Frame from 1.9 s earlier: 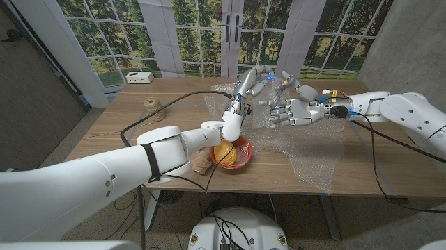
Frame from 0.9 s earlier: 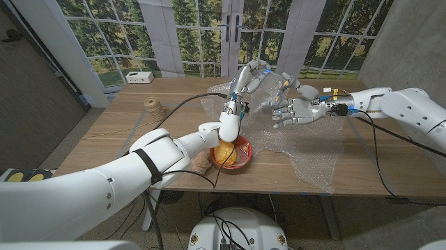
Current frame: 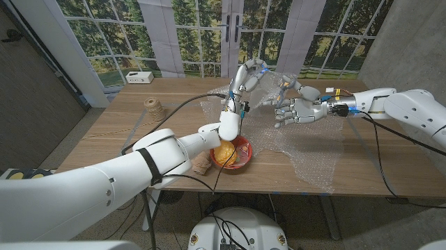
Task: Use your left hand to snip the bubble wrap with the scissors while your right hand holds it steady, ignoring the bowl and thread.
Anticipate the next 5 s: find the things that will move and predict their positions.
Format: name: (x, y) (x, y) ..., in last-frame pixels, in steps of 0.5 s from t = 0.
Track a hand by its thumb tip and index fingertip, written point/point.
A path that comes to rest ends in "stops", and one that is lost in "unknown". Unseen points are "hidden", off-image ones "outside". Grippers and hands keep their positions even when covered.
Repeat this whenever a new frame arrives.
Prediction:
grey and orange scissors: (282, 89) (282, 88) (282, 87) (282, 85) (282, 81) (282, 78) (282, 79) (281, 80) (281, 82) stops
right robot hand: (284, 77)/(263, 103) (283, 78)/(264, 103) (284, 78)/(265, 101) (284, 78)/(266, 98) (285, 82)/(270, 94) (286, 86)/(273, 93) (286, 90)/(274, 95) (286, 93)/(275, 97) (285, 96)/(276, 99) (284, 98)/(274, 101) (284, 100)/(274, 102)

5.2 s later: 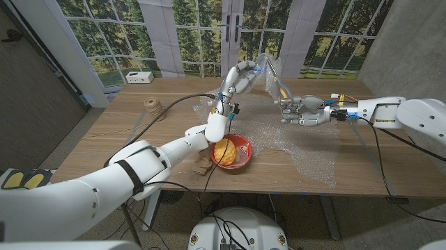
left robot hand: (261, 69)/(258, 66) (258, 68)/(255, 66) (256, 68)/(254, 66) (255, 69)/(253, 66) (255, 69)/(253, 67) (253, 69)/(252, 66) (253, 67)/(252, 64) stops

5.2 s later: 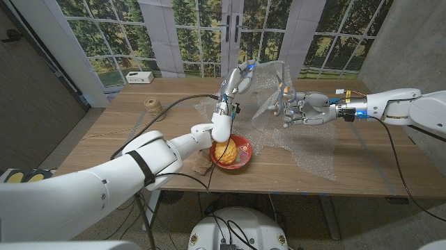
grey and orange scissors: (284, 90) (284, 90) (285, 91) (286, 92) (287, 92) (289, 89) (292, 86) (294, 86) stops
left robot hand: (254, 64)/(254, 61) (255, 61)/(255, 58) (255, 59)/(256, 55) (255, 55)/(257, 52) (259, 53)/(261, 49) (264, 52)/(267, 49) (270, 53)/(273, 51) (274, 58)/(278, 54) (276, 61)/(279, 58) (277, 64)/(280, 62) (277, 67)/(281, 64)
right robot hand: (287, 95)/(268, 108) (287, 96)/(268, 109) (287, 97)/(268, 110) (287, 99)/(268, 112) (287, 99)/(268, 112) (289, 96)/(271, 110) (292, 92)/(275, 107) (294, 91)/(277, 106) stops

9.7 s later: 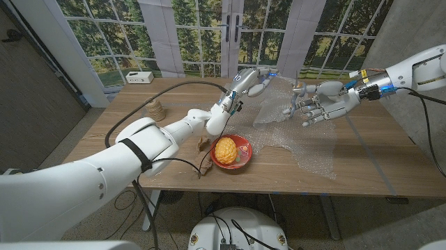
left robot hand: (275, 74)/(278, 71) (277, 73)/(281, 71) (279, 73)/(283, 71) (281, 76)/(285, 74) (282, 77)/(286, 74) (282, 77)/(286, 75) (281, 77)/(284, 75) (278, 78)/(282, 75) (277, 78)/(280, 75) (275, 77)/(278, 74) (271, 75)/(275, 71)
right robot hand: (295, 90)/(283, 112) (296, 91)/(284, 114) (296, 91)/(285, 114) (297, 91)/(285, 115) (295, 92)/(284, 116) (294, 93)/(283, 117) (292, 94)/(282, 117) (291, 94)/(281, 117) (291, 95)/(281, 113) (291, 97)/(283, 108) (291, 96)/(284, 104)

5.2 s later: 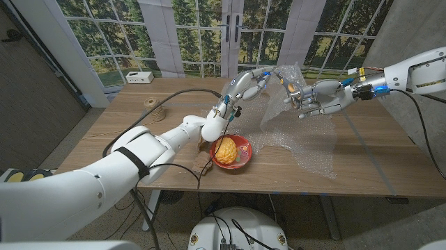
grey and orange scissors: (289, 87) (289, 86) (289, 86) (288, 85) (288, 83) (288, 83) (288, 82) (290, 80) (291, 79) (292, 75) (293, 70)
left robot hand: (270, 73)/(274, 69) (270, 73)/(275, 69) (271, 74)/(275, 71) (271, 76)/(276, 72) (272, 77)/(276, 74) (273, 79)/(277, 75) (273, 80)/(278, 77) (274, 81)/(279, 77) (275, 82)/(280, 78) (273, 82)/(278, 79) (270, 83)/(275, 79)
right robot hand: (291, 94)/(284, 101) (292, 94)/(285, 100) (292, 93)/(284, 99) (291, 92)/(284, 99) (290, 90)/(282, 97) (290, 88)/(280, 98) (290, 87)/(278, 98) (292, 87)/(282, 96) (294, 87)/(286, 94) (295, 85)/(288, 91) (295, 81)/(287, 86)

